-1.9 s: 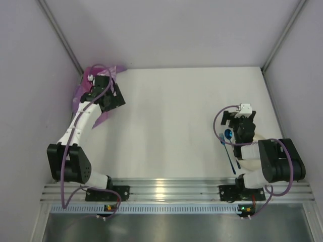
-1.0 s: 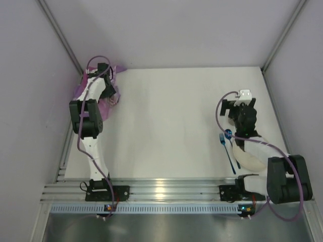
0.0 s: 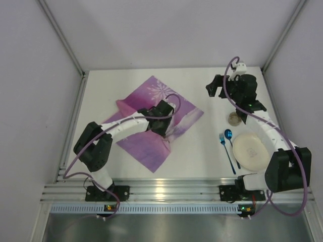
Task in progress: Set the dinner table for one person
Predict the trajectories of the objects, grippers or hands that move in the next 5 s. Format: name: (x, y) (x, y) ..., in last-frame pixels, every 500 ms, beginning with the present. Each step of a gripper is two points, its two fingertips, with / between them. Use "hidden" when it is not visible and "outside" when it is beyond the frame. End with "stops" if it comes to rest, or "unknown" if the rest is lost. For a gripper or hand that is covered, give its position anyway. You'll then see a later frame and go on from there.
purple printed placemat: (153, 123) (156, 124) (156, 124) (156, 123) (160, 120) (163, 116) (160, 114) (159, 113) stops
small beige cup: (235, 119) (235, 119) (235, 119) (235, 119) (235, 119) (235, 119) (235, 119) (235, 119) (235, 119) (232, 110) (226, 101)
robot's left gripper: (161, 132)/(164, 133) (134, 118)/(152, 119) (109, 145)/(125, 137) (119, 147)/(127, 142) (125, 127)/(125, 127) (118, 116)/(118, 116) (115, 112)/(115, 112) (109, 107)/(120, 104) (100, 110)/(116, 105) (101, 121)/(117, 115) (101, 120)/(117, 114)
robot's right gripper: (207, 86)/(222, 85) (198, 93)/(209, 100) (190, 96)/(200, 103) (181, 110)/(181, 111) (203, 118)/(203, 118) (205, 123)/(205, 123) (201, 122)/(213, 127) (211, 114)/(227, 119) (243, 116)/(256, 124) (239, 122)/(242, 124) (227, 92)/(227, 92)

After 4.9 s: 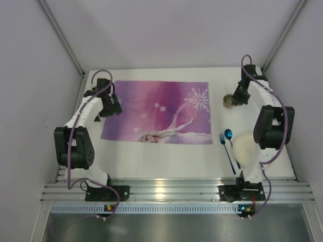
small beige cup: (230, 101) (215, 98) (200, 96) (193, 94) stops
blue fork: (227, 152) (227, 152) (227, 152) (227, 152) (227, 152) (228, 152) (228, 152) (227, 152) (215, 141) (177, 119) (135, 113)
robot's left gripper: (101, 120)/(117, 115) (101, 124)/(117, 118) (100, 127)/(117, 121) (107, 134)/(123, 128) (112, 139)/(128, 133) (112, 141)/(129, 135) (111, 141)/(128, 136) (110, 141)/(127, 136) (110, 141)/(127, 136) (107, 138)/(125, 132) (104, 139)/(122, 133)
robot's right gripper: (234, 105)/(234, 105) (201, 93)/(201, 93) (194, 94)/(208, 99) (214, 122)/(222, 124) (220, 143)/(225, 144) (221, 149)/(226, 151) (221, 142)/(228, 145) (224, 146)/(228, 147) (223, 145)/(223, 145) (171, 100)/(171, 100) (132, 110)/(132, 110)

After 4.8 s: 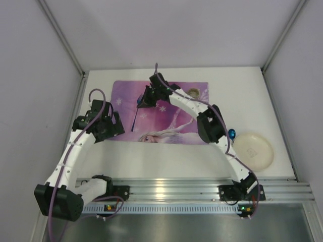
cream plate: (253, 152) (253, 152) (253, 152) (253, 152) (255, 151) (255, 144) (195, 101) (159, 109) (156, 112) stops
robot's right gripper: (138, 106)/(138, 106) (128, 106)/(131, 108) (134, 105)/(146, 111) (228, 115)/(243, 124) (239, 133)/(252, 142) (245, 138)/(245, 138) (187, 91)/(187, 91) (144, 107)/(144, 107) (135, 113)/(145, 115) (180, 99)/(196, 103) (235, 142)/(239, 144)

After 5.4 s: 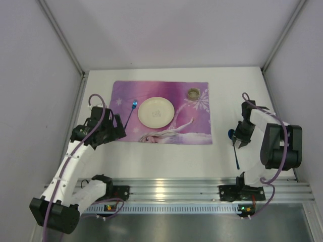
blue spoon: (234, 147) (235, 147) (212, 128) (185, 117) stops
robot's left gripper: (107, 140)/(124, 134) (106, 140)/(124, 134) (106, 140)/(124, 134) (107, 140)/(124, 135) (105, 139)/(123, 133) (105, 131)/(123, 129) (106, 119)/(121, 117) stops
robot's right gripper: (234, 145)/(238, 147) (235, 147)/(235, 147) (210, 117)/(210, 117) (185, 115)/(185, 115) (180, 113)/(193, 114) (191, 114)/(208, 115) (197, 120)/(213, 121) (217, 129)/(235, 131) (232, 125)/(250, 128) (224, 121)/(240, 120) (222, 115)/(239, 113)

